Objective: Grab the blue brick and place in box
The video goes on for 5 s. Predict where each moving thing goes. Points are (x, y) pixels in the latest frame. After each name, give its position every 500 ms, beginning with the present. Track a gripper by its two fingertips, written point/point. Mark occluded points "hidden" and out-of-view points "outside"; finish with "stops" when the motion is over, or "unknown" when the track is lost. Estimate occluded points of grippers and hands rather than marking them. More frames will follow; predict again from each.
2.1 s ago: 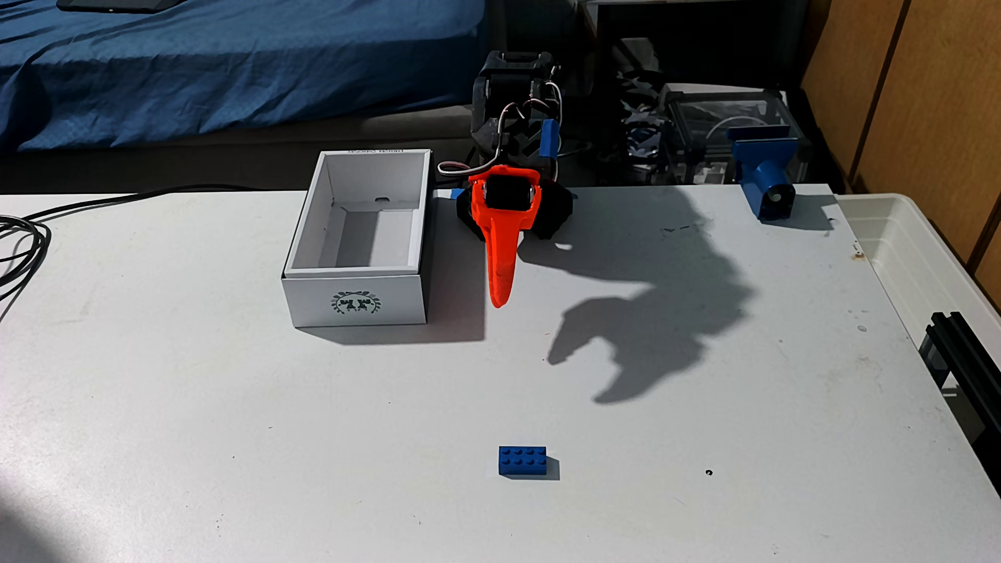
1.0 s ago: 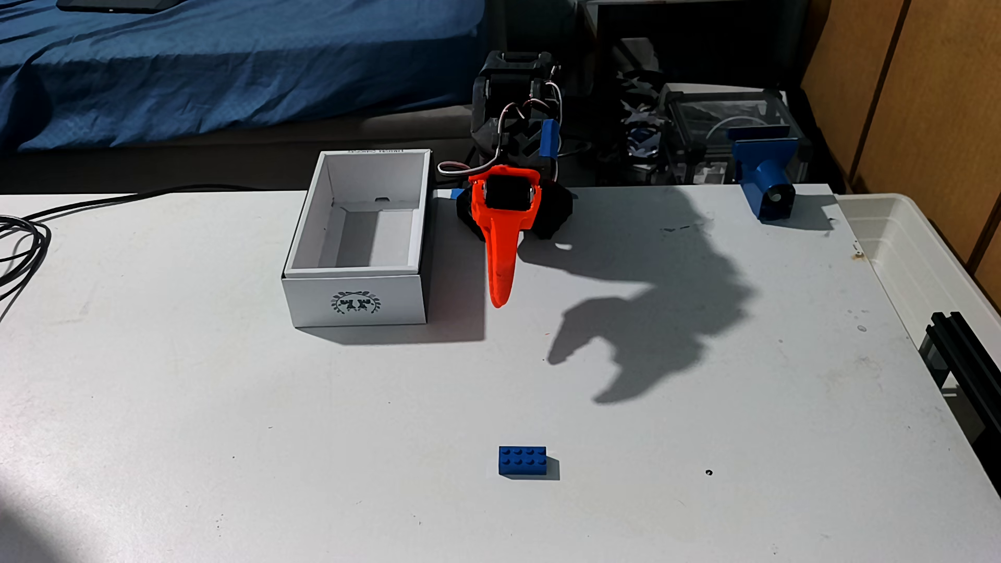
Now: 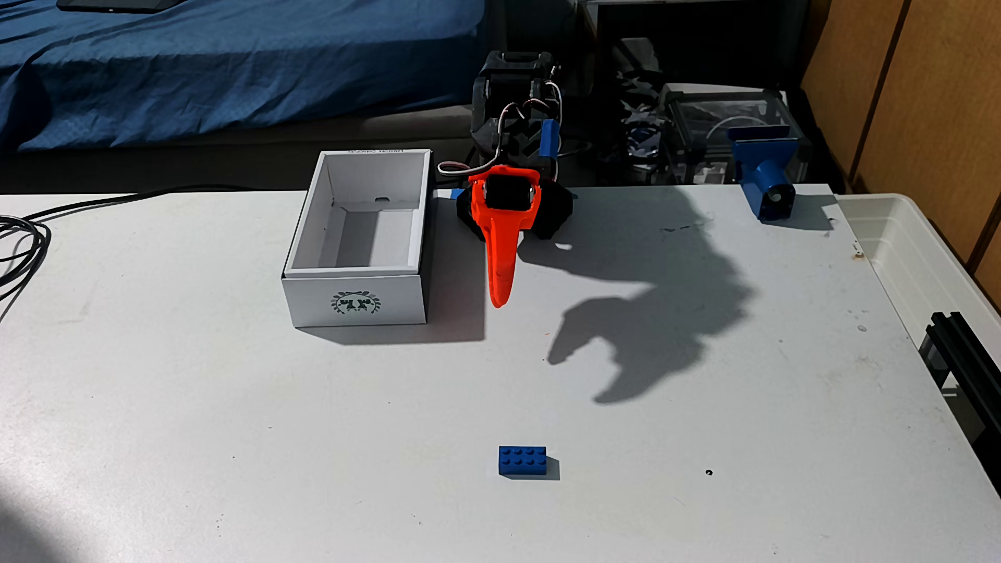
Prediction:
gripper: (499, 310)/(501, 306) (499, 310)/(501, 306) (499, 310)/(501, 306) (499, 310)/(501, 306) (499, 311)/(501, 307) (495, 303)/(497, 300) (475, 239)/(478, 227) (475, 167)/(479, 146) (459, 197)/(460, 190) (465, 235)/(466, 240) (477, 273)/(478, 286)

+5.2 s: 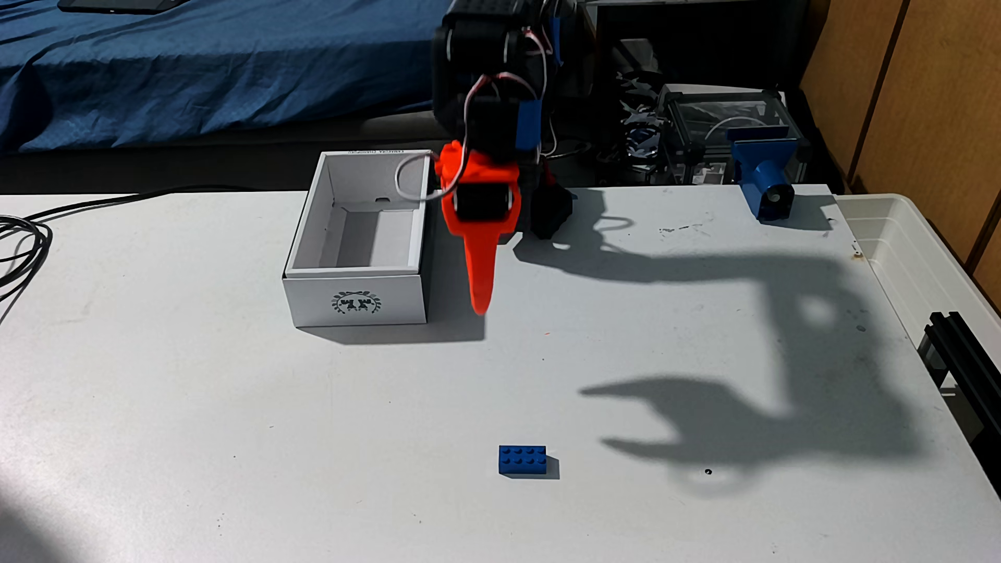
blue brick: (522, 460) (522, 460) (522, 460) (522, 460) (522, 460) (522, 460) (522, 462) (522, 463) (519, 448) (515, 429) (502, 401)
gripper: (477, 296)/(478, 313) (495, 332)/(494, 353) (504, 372)/(501, 395) (519, 406)/(515, 431) (524, 432)/(520, 458) (530, 449)/(527, 476) (532, 462)/(528, 491) (533, 461)/(530, 488) (535, 456)/(534, 464) (534, 444)/(533, 452) (516, 408)/(515, 417)

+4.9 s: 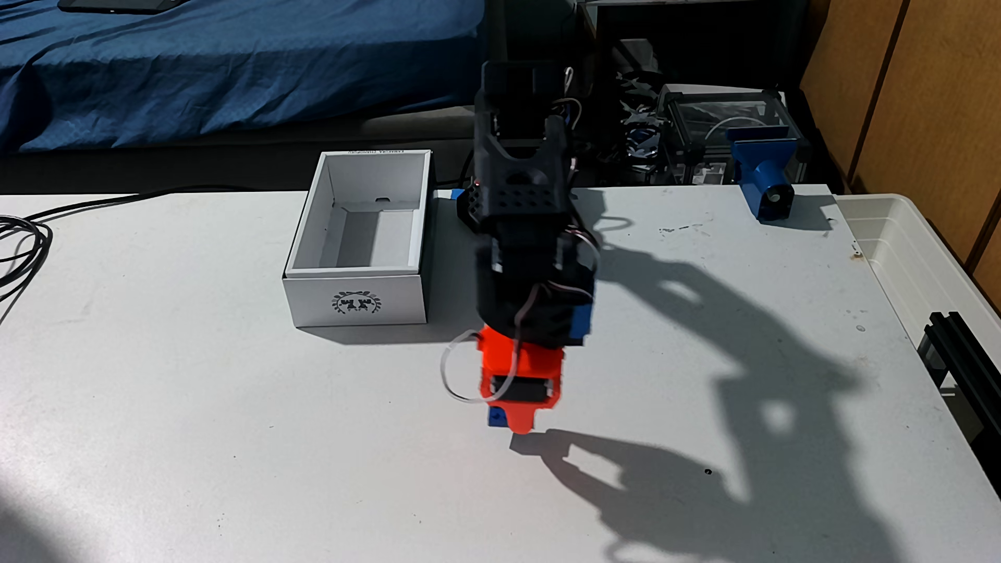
blue brick: (511, 414) (466, 346) (415, 279) (350, 227) (320, 194) (316, 183) (314, 183) (322, 186) (336, 187) (341, 198) (343, 211)
gripper: (526, 414)/(525, 423) (481, 364)/(480, 372) (429, 283)/(427, 289) (359, 230)/(354, 235) (331, 201)/(324, 206) (322, 187)/(315, 191) (323, 191)/(316, 195) (336, 187)/(329, 190) (347, 183)/(339, 186) (350, 232)/(344, 235) (352, 234)/(346, 237)

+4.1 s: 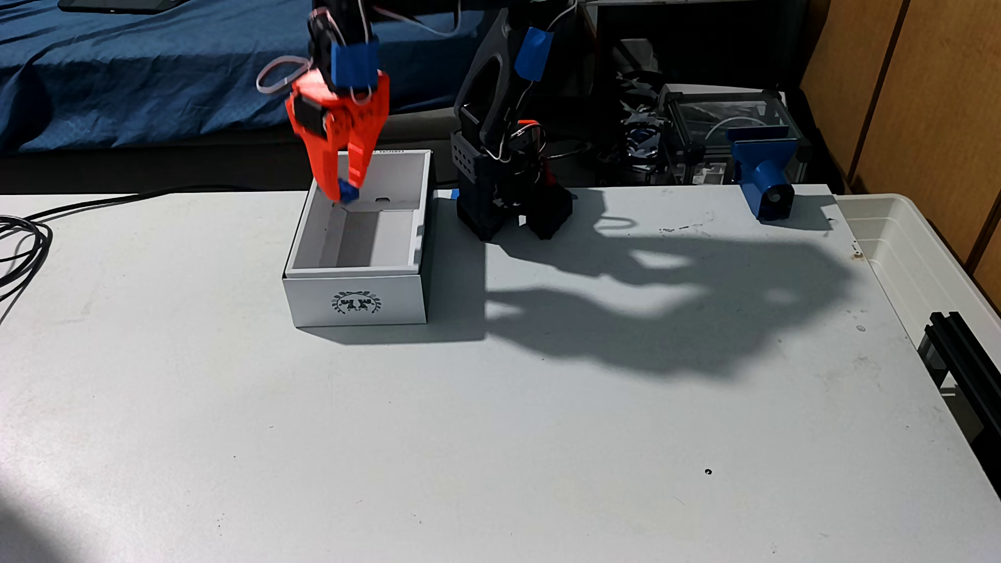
blue brick: (339, 188) (342, 201) (344, 214) (346, 227) (344, 257) hidden hidden hidden hidden hidden hidden
gripper: (347, 198)/(340, 201) (351, 233)/(345, 236) (352, 234)/(346, 237) (352, 234)/(344, 238) (352, 234)/(344, 238) (352, 236)/(329, 247) (351, 234)/(327, 246) (337, 201)/(313, 209) (387, 224)/(384, 226) (430, 260)/(430, 260) (485, 283)/(485, 283)

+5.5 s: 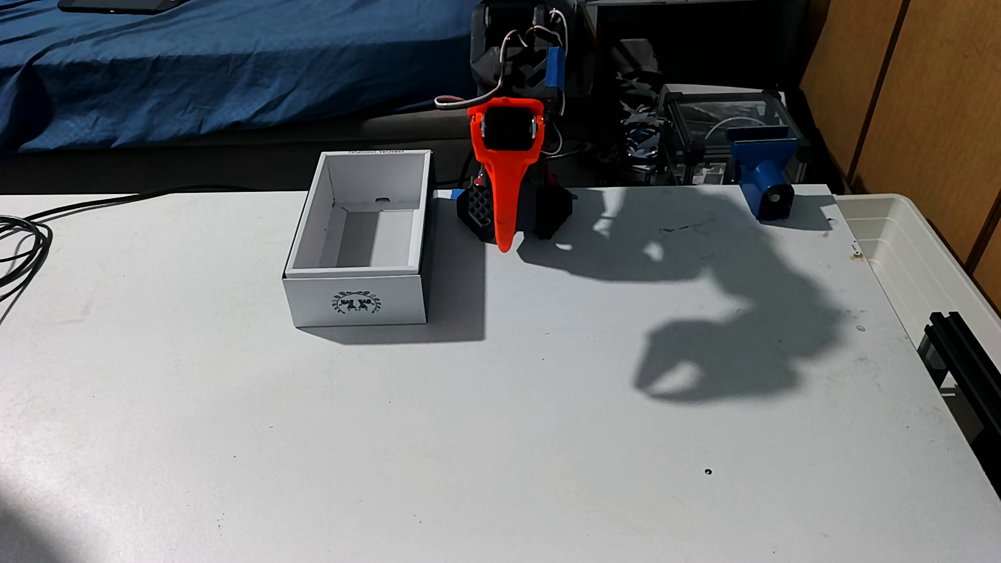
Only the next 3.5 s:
gripper: (506, 253)/(506, 253) (506, 271)/(506, 271) (507, 292)/(507, 292) (507, 302)/(507, 302) stops

